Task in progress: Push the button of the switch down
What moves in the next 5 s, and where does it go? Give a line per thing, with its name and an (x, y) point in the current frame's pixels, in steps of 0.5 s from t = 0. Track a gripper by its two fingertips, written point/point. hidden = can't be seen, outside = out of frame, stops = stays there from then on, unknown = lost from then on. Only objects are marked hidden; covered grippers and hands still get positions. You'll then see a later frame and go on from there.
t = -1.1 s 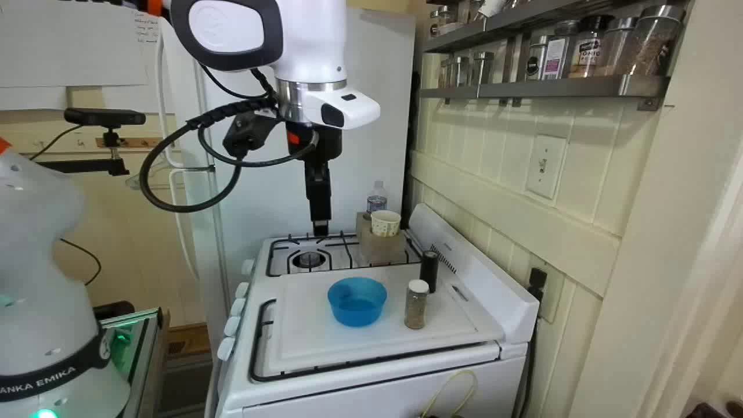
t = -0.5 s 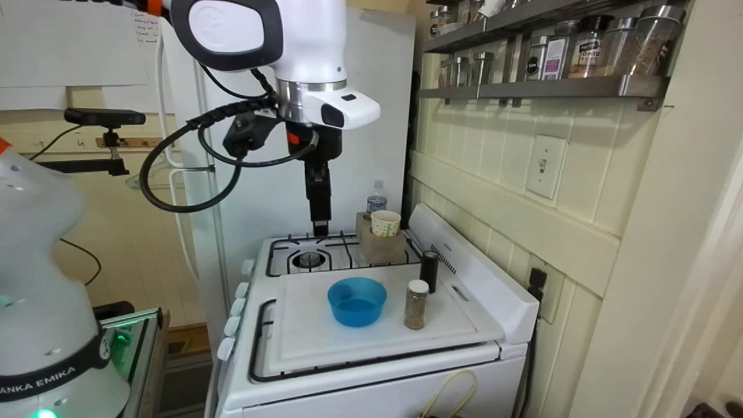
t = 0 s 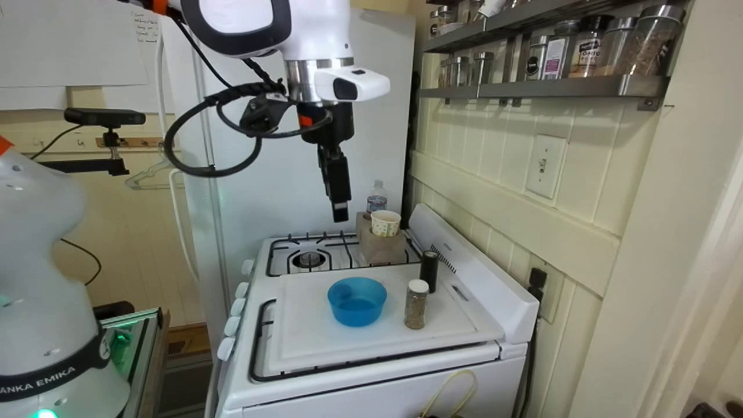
gripper: (342, 221)/(333, 197) (419, 180)/(399, 176) (464, 151)/(457, 152) (486, 146)/(486, 146) (483, 146)/(483, 146) (499, 143)/(499, 143) (520, 140)/(520, 140) (536, 147)/(535, 147) (539, 151)/(539, 151) (536, 163)/(535, 162) (529, 180)/(529, 180)

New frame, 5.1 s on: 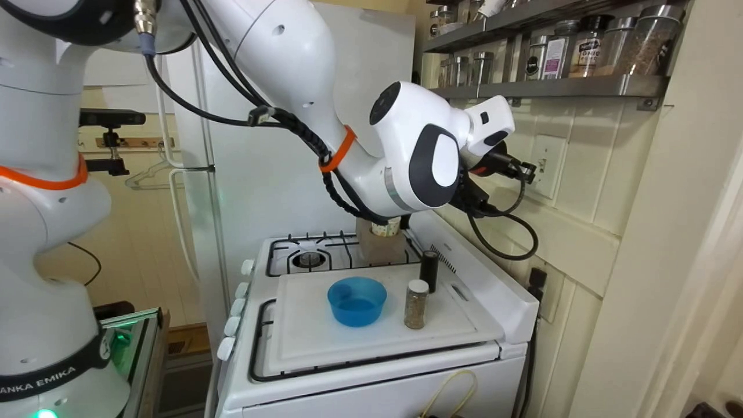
gripper: (529, 180)/(528, 180) (531, 160)/(531, 160) (532, 144)/(531, 144) (537, 148)/(537, 148) (541, 149)/(541, 149) (547, 156)/(547, 156) (544, 156)/(544, 156) (541, 154)/(541, 154) (540, 161)/(540, 161) (539, 167)/(539, 167) (490, 172)/(490, 172)

